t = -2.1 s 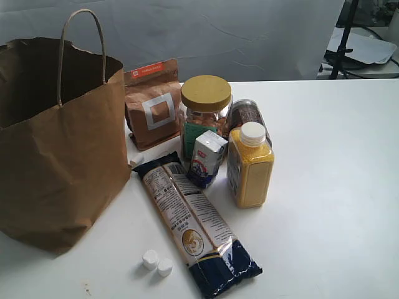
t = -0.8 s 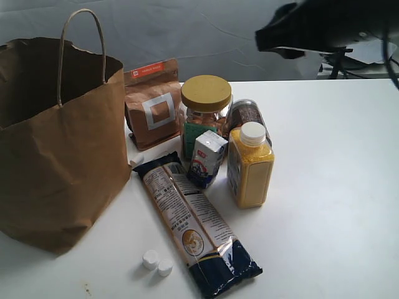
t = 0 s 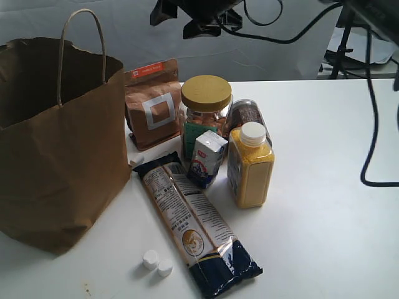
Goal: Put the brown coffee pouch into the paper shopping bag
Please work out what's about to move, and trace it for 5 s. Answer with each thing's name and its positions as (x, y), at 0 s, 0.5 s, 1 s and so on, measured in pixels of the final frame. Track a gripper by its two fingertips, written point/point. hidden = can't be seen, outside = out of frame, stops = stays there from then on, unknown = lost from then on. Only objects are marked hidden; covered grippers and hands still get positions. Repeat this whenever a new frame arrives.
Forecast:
brown coffee pouch: (153, 104) (153, 104) (153, 104) (153, 103) (153, 104) (153, 105) (153, 106) (153, 107) (154, 102) (157, 72) (155, 41)
black robot gripper: (152, 24)/(184, 37) (134, 43)/(165, 59) (134, 57)/(162, 74) (138, 60)/(159, 75) (144, 67)/(155, 76) (148, 74)/(151, 78) (147, 71)/(150, 75) (146, 77)/(150, 80) (148, 73)/(151, 76) (150, 38)/(154, 41) (145, 6)/(149, 8)

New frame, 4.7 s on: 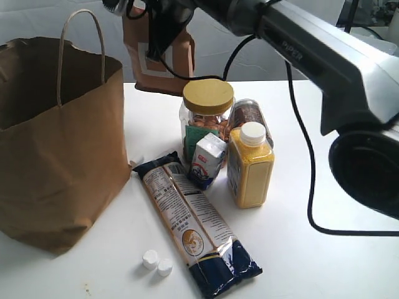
brown coffee pouch: (159, 54) (153, 35) (140, 40) (124, 42) (89, 23) (44, 19) (16, 53) hidden (140, 207) stops
brown paper shopping bag: (57, 143) (57, 143) (58, 144) (59, 146) (59, 146) (57, 145) (59, 147) (102, 182) (134, 208) stops
black robot gripper: (151, 17)/(155, 20) (142, 0)/(146, 2) (125, 6)/(129, 9) (106, 8)/(110, 11) (89, 0)/(94, 2) outside outside outside outside outside outside

